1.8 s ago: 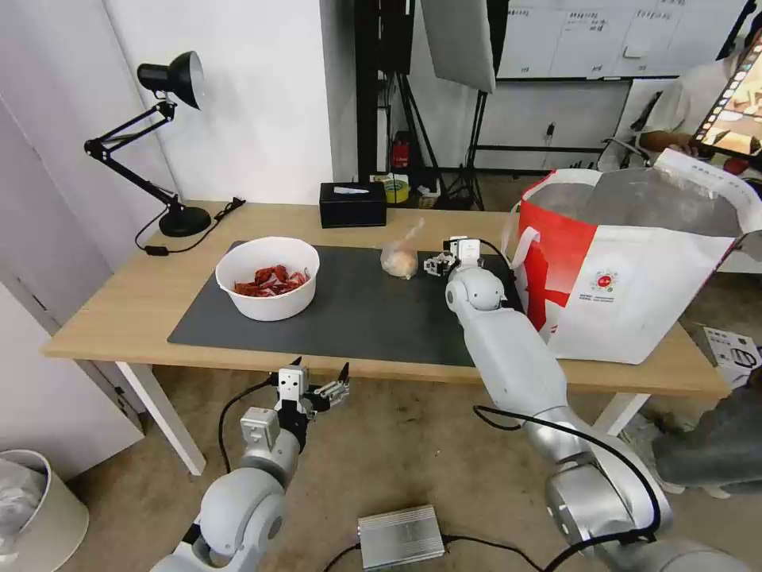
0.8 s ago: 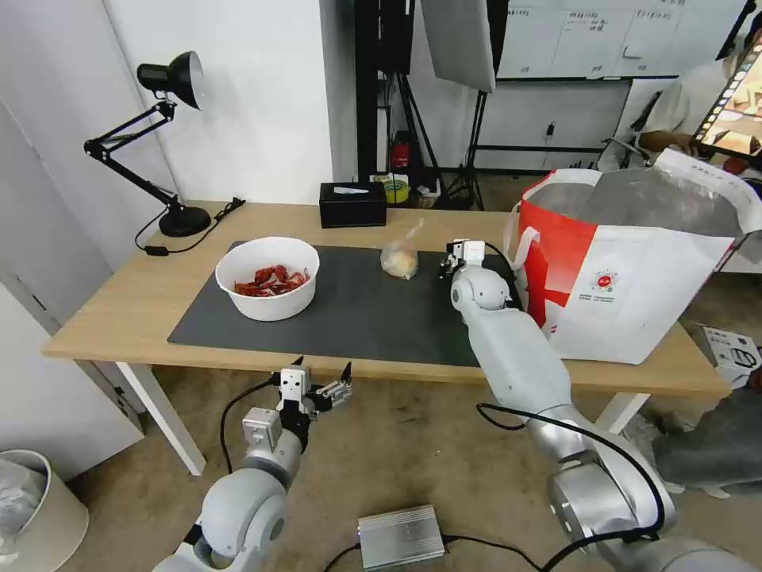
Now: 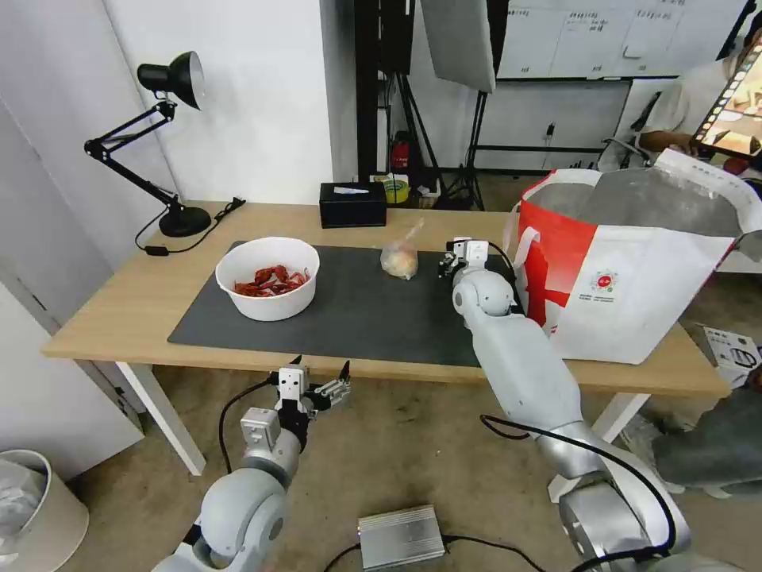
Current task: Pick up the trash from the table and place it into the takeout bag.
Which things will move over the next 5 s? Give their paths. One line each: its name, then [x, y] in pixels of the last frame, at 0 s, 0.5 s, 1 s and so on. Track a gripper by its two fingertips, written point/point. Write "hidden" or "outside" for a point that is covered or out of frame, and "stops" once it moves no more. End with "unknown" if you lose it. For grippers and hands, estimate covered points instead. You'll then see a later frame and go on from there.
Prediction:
robot's right gripper: [450, 260]/[450, 260] [442, 253]/[442, 253] [447, 251]/[447, 251] [467, 227]/[467, 227] [503, 182]/[503, 183] [556, 151]/[556, 151] [613, 150]/[612, 150] [623, 169]/[622, 169] [619, 172]/[605, 167] [641, 178]/[593, 163] [620, 166]/[559, 152]

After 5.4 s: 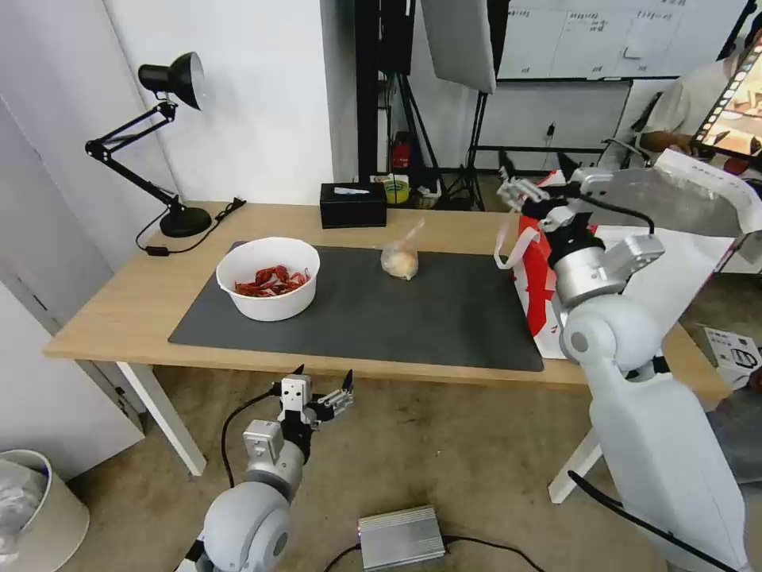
robot's right gripper: [559, 154]/[502, 154] [551, 220]/[493, 230] [543, 309]/[488, 318] [536, 356]/[482, 360] [535, 372]/[482, 373] [527, 383]/[475, 383] [497, 323]/[448, 328] [467, 272]/[423, 276] [452, 245]/[411, 248] [433, 249]/[393, 250] [423, 248]/[386, 250]

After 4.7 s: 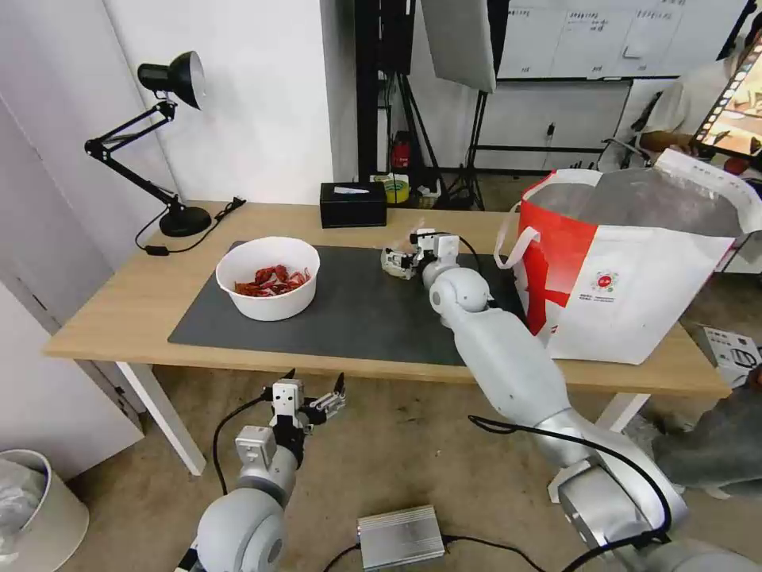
clear plastic bag with food scraps: [400, 259] [400, 259] [399, 257] [396, 256] [397, 253] [406, 249] [428, 251] [444, 266] [472, 244] [527, 183] [610, 145]
robot's right gripper: [426, 249]/[388, 250] [423, 249]/[385, 251] [419, 254]/[382, 256] [412, 261]/[381, 263] [402, 261]/[391, 262] [407, 258]/[404, 258] [431, 258]/[428, 258] [445, 291]/[442, 291] [471, 251]/[468, 252] [530, 188]/[526, 189] [612, 149]/[608, 150]

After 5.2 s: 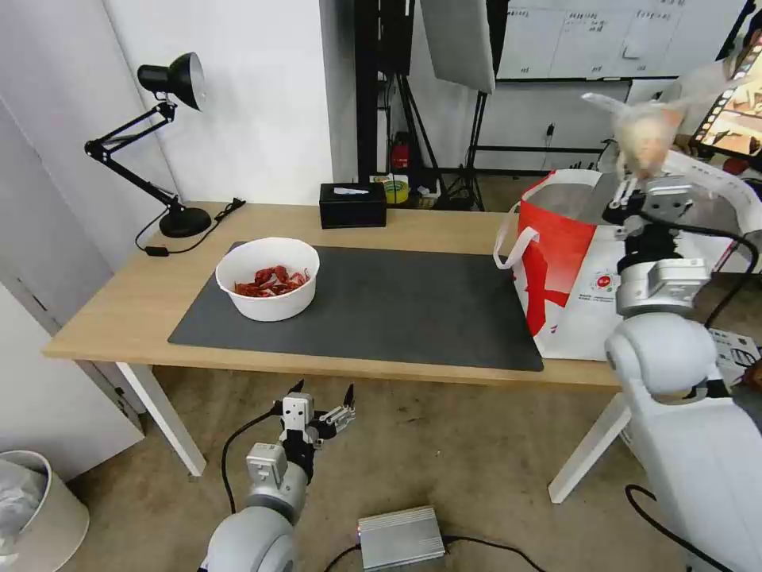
clear plastic bag with food scraps: [645, 133] [655, 147] [660, 160] [649, 167] hidden hidden hidden hidden hidden hidden hidden
robot's right gripper: [643, 143]/[638, 144] [657, 166]/[653, 165] [653, 174]/[649, 173] [668, 180]/[636, 171] [687, 189]/[623, 171] [678, 176]/[613, 159] [603, 181]/[544, 181] [543, 288]/[489, 298] [544, 346]/[488, 352] [545, 373]/[490, 374] [548, 371]/[492, 372]

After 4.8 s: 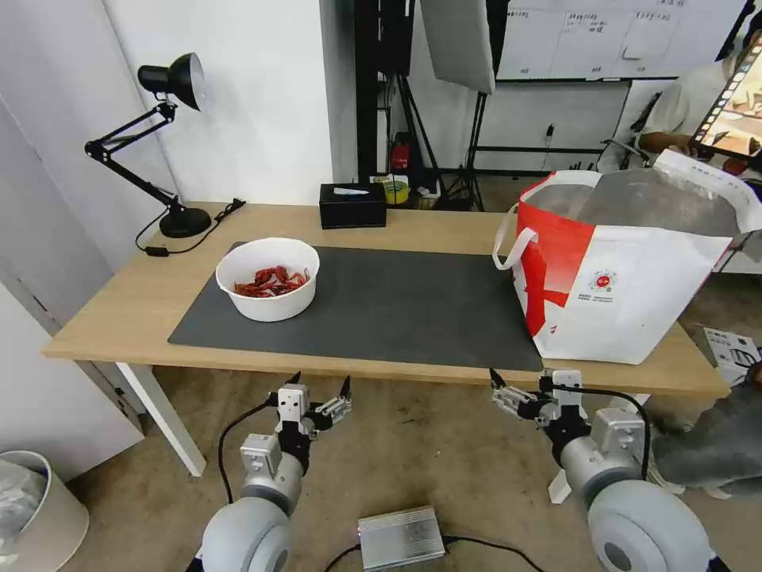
robot's left gripper: [298, 375]/[349, 378] [294, 371]/[345, 373] [268, 340]/[319, 338] [227, 308]/[278, 303] [220, 308]/[269, 296] [221, 288]/[267, 270] [207, 290]/[253, 272] [208, 286]/[253, 268] [201, 285]/[246, 268] [199, 291]/[244, 273] [213, 291]/[235, 282]

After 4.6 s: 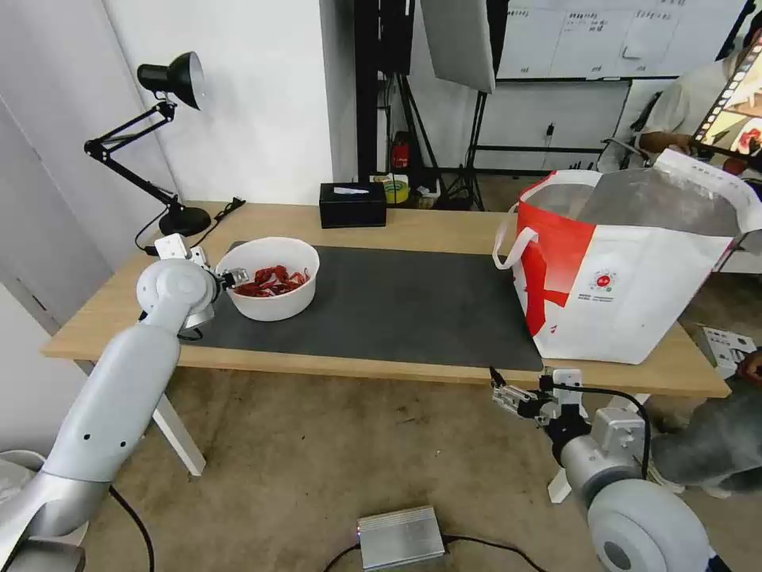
white bowl of crayfish shells: [268, 278] [268, 279] [268, 281] [270, 281] [277, 274] [285, 257] [305, 256] [341, 265] [370, 259] [388, 261] [409, 266]
robot's left gripper: [202, 291]/[242, 275] [213, 289]/[230, 283] [221, 286]/[221, 286] [225, 279]/[225, 279] [230, 265]/[230, 265] [236, 248]/[236, 248] [258, 249]/[258, 249] [290, 253]/[291, 253] [319, 247]/[320, 247] [338, 249]/[338, 249] [354, 251]/[354, 251]

